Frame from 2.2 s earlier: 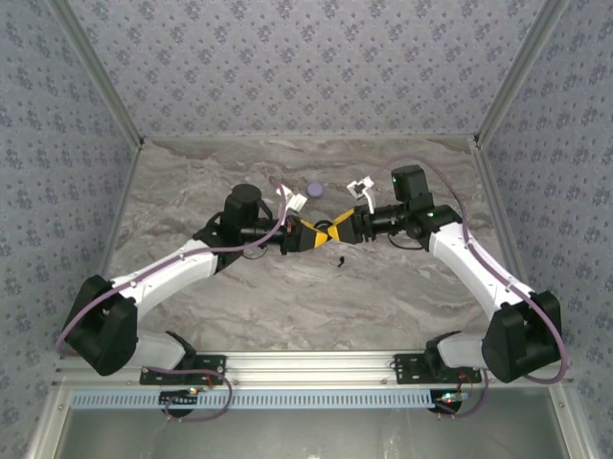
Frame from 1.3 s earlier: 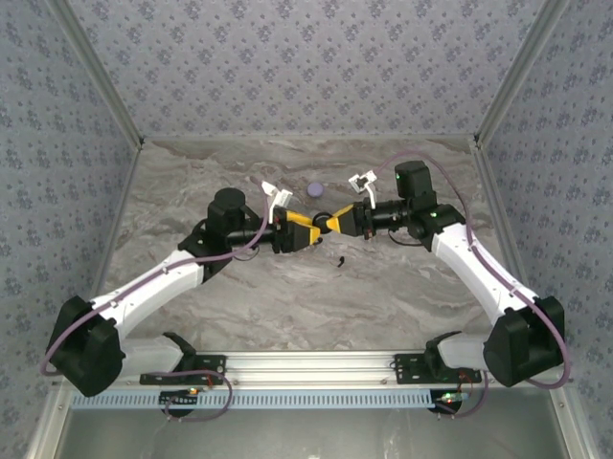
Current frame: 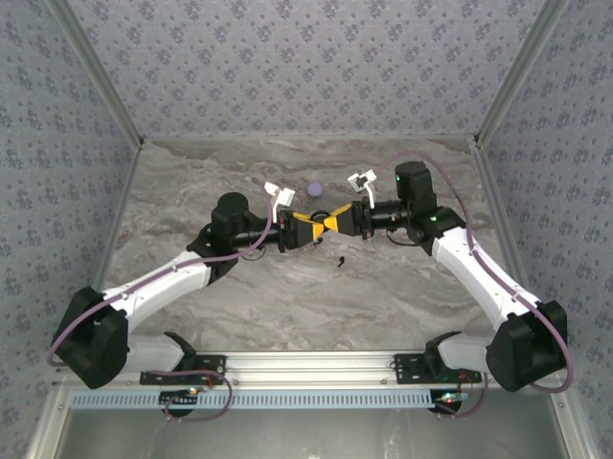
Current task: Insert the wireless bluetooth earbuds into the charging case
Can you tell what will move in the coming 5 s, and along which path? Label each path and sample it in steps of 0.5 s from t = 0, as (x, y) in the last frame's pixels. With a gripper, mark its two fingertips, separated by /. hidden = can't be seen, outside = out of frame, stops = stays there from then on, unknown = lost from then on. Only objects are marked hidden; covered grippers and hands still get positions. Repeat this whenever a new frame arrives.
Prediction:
black charging case: (320, 221) (320, 221) (321, 224) (322, 229) (325, 240) (325, 243) (326, 244) (326, 243) (322, 239) (315, 236) (306, 235)
robot's left gripper: (319, 224)/(323, 228) (320, 224)/(323, 228) (323, 227)/(325, 229) (320, 232)/(322, 236) (324, 242)/(326, 247) (325, 244)/(326, 249) (325, 249)/(326, 254) (324, 249)/(325, 254) (322, 243)/(324, 248) (313, 241)/(316, 245) (304, 240)/(307, 244)
robot's right gripper: (327, 222)/(328, 220) (326, 223)/(327, 221) (328, 226)/(331, 223) (334, 236)/(342, 228) (332, 244)/(341, 234) (330, 246)/(338, 235) (331, 238)/(342, 228) (332, 237)/(343, 226) (340, 229)/(356, 219) (352, 236)/(369, 235) (346, 255)/(360, 257)

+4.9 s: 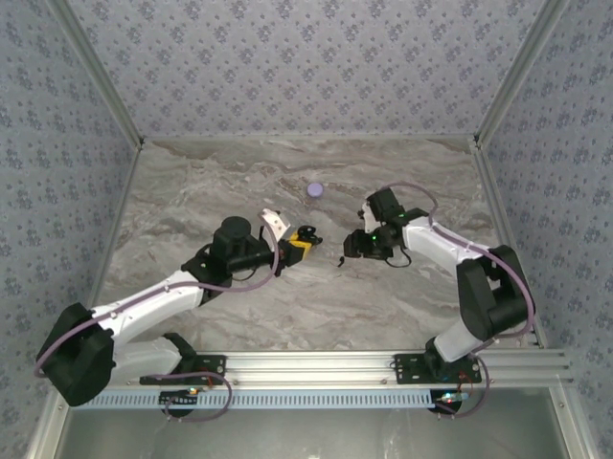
robot's right gripper: (348, 253)/(362, 254) (338, 253)/(351, 254) (333, 255)/(346, 256) (326, 254)/(338, 254) (330, 256)/(343, 254) (330, 258)/(340, 258) (328, 260)/(337, 259) (330, 262)/(338, 261) (331, 262)/(337, 261) (332, 261)/(338, 260) (338, 248)/(343, 248)

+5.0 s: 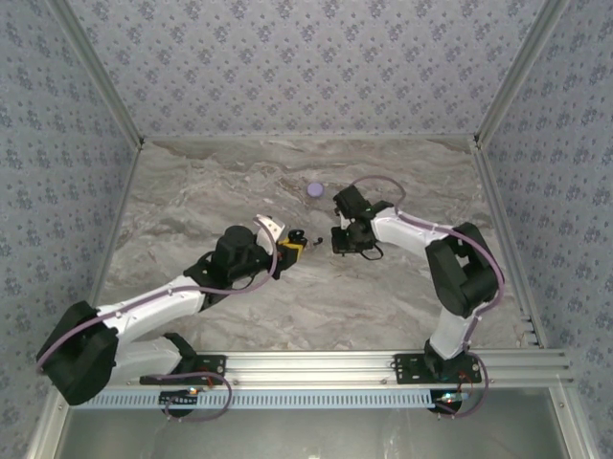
black charging case: (297, 239) (303, 237) (308, 235) (312, 234) (316, 231) (320, 226) stops
robot's left gripper: (296, 244)/(299, 247) (302, 242)/(306, 244) (307, 240)/(310, 242) (311, 237)/(314, 240) (317, 237)/(320, 240) (324, 228)/(326, 231) stops
robot's right gripper: (338, 248)/(343, 248) (340, 226)/(345, 226) (337, 215)/(341, 215) (333, 210)/(338, 209) (325, 210)/(328, 209) (318, 213)/(322, 211) stops

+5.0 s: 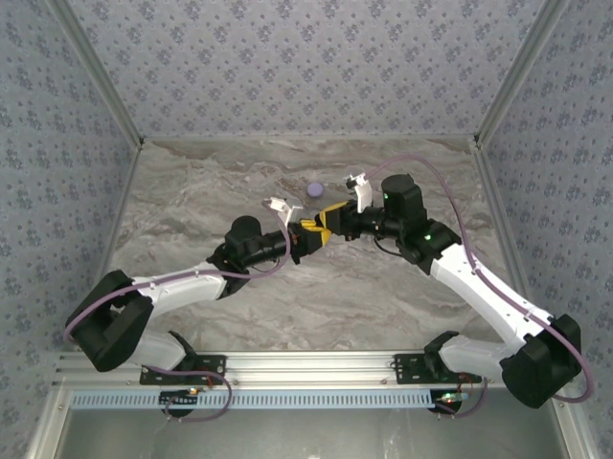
black charging case: (321, 224) (314, 225) (308, 226) (302, 228) (300, 228) (298, 229) (297, 229) (297, 230) (297, 233) (304, 238) (314, 238)
black earbud: hidden hidden hidden hidden hidden hidden (352, 262) (352, 262) (350, 260) (348, 245) hidden
robot's left gripper: (326, 228)/(328, 230) (325, 223)/(328, 226) (307, 233)/(311, 234) (300, 233)/(304, 235) (299, 235)/(303, 237) (298, 234)/(302, 236) (295, 236)/(300, 237) (295, 236)/(299, 238) (296, 238)/(300, 240) (304, 243)/(307, 245) (314, 243)/(317, 245)
robot's right gripper: (321, 215)/(325, 213) (324, 211)/(328, 209) (340, 231)/(344, 230) (347, 258)/(352, 258) (346, 257)/(354, 257) (346, 255)/(357, 254) (347, 260)/(355, 258) (347, 260)/(353, 259) (350, 257)/(353, 257) (345, 232)/(349, 232) (337, 216)/(341, 215)

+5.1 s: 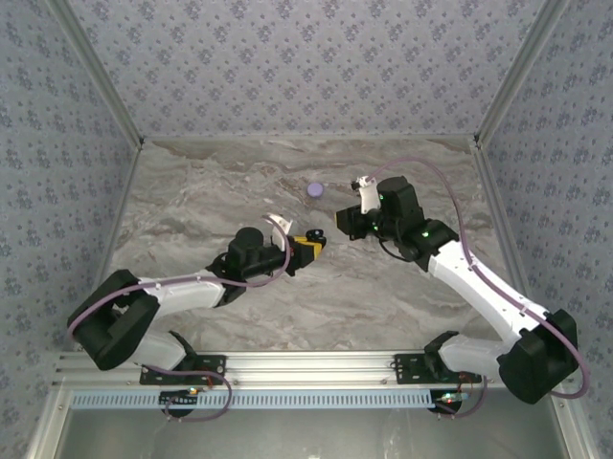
robot's left gripper: (316, 244)/(319, 246) (326, 241)/(328, 243) (328, 238)/(330, 241) (329, 237)/(331, 239) (328, 236)/(330, 238) (329, 236)/(331, 238) (328, 238)/(330, 240) (327, 237)/(329, 239) (327, 238)/(329, 240) (326, 241)/(328, 244) (313, 245)/(316, 249)
robot's right gripper: (336, 215)/(340, 214) (329, 217)/(333, 215) (326, 219)/(330, 217) (325, 221)/(329, 219) (325, 221)/(329, 219) (324, 224)/(328, 221) (324, 227)/(328, 225) (322, 232)/(328, 228) (320, 234)/(330, 228) (328, 228)/(341, 221) (353, 222)/(369, 221)

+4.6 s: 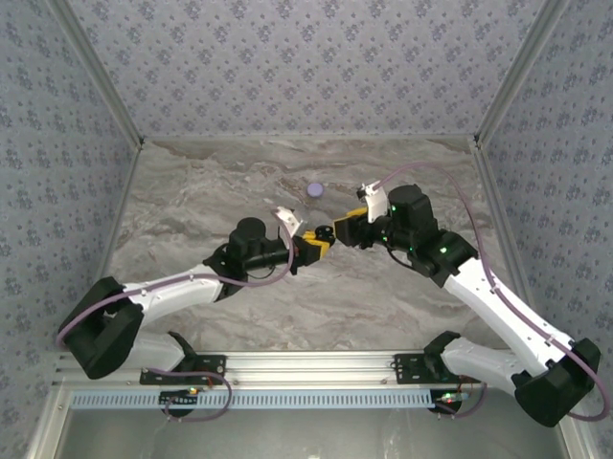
black charging case: (325, 235) (311, 240) (300, 239) (292, 239) stops
black earbud: (329, 238) (316, 243) (305, 242) (297, 242) stops
black earbud: hidden hidden hidden (318, 242) (319, 242) (323, 243) (326, 245) (334, 245) stops
robot's left gripper: (324, 241)/(327, 245) (310, 246)/(312, 249) (296, 244)/(299, 247) (290, 245)/(294, 249) stops
robot's right gripper: (335, 223)/(348, 217) (351, 228)/(367, 227) (337, 235)/(352, 236) (316, 233)/(324, 233) (311, 237)/(313, 237) (314, 242)/(315, 241) (322, 245)/(324, 244) (332, 247)/(335, 246) (335, 242)/(340, 240) (333, 238)/(345, 236) (330, 243)/(343, 241)

